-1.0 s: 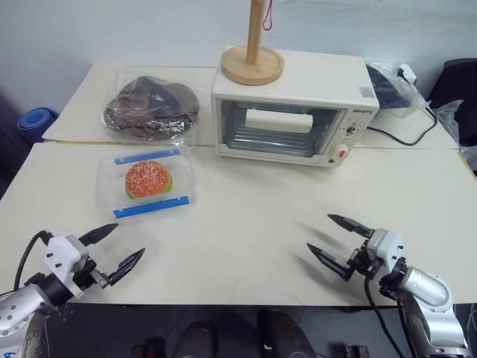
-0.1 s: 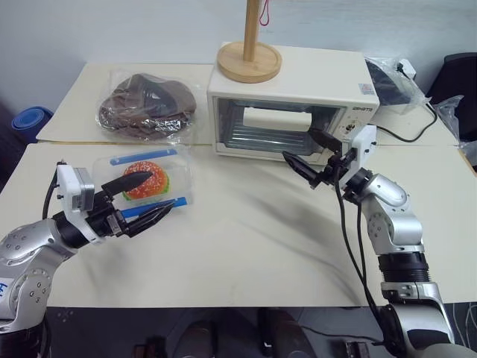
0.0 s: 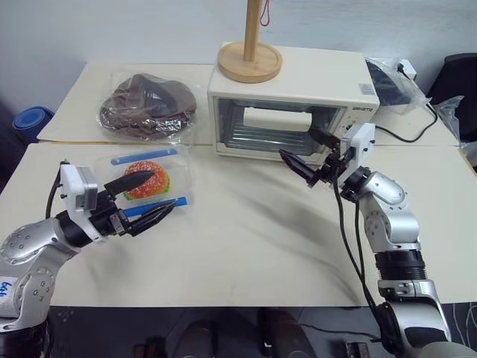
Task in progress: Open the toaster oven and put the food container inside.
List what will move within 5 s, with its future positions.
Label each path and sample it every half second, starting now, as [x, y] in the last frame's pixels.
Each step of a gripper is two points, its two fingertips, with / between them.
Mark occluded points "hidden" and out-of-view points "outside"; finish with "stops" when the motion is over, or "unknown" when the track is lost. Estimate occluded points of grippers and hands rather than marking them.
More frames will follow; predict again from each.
clear food container with blue clips: [145, 183] [145, 183] [145, 183] [145, 183] [145, 183] [145, 183] [145, 183] [145, 183] [149, 185] [228, 174] [260, 169]
toy hamburger: [148, 181] [148, 181] [148, 181] [148, 181] [148, 181] [148, 181] [148, 181] [148, 181] [143, 185] [220, 170] [254, 167]
glass toaster oven door with white handle: [276, 130] [267, 162] [271, 163] [271, 185] [268, 187] stops
left gripper: [155, 172]/[176, 203] [166, 144]/[178, 157] [217, 140]/[218, 143] [234, 184]/[235, 187] [203, 196]/[211, 199] [34, 213]/[73, 220] [56, 177]/[87, 176] [106, 189]/[107, 191] [110, 181]/[111, 183] [187, 156]/[188, 159] [226, 153]/[227, 156]
right gripper: [308, 129]/[279, 150] [295, 180]/[271, 210] [300, 179]/[275, 210] [345, 213]/[322, 242] [338, 194]/[316, 227] [297, 188]/[284, 227] [300, 177]/[284, 216] [305, 187]/[289, 225] [312, 188]/[294, 224] [332, 201]/[311, 233] [333, 208]/[311, 236]

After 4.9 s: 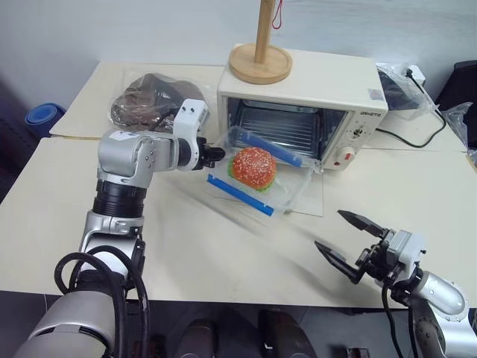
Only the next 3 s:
clear food container with blue clips: [259, 171] [263, 161] [268, 152] [273, 139] [276, 129] stops
toy hamburger: [253, 169] [257, 160] [261, 152] [266, 140] [270, 124] stops
left gripper: [224, 151]/[225, 154] [233, 157]/[234, 160] [242, 163]/[244, 166] [250, 163]/[251, 166] [237, 150]/[239, 153] [192, 180]/[195, 205] [183, 164]/[194, 196]
right gripper: [337, 210]/[314, 241] [316, 197]/[301, 217] [295, 184]/[288, 194] [280, 168]/[279, 170] [290, 155]/[288, 158] [324, 189]/[323, 191] [312, 193]/[311, 196]

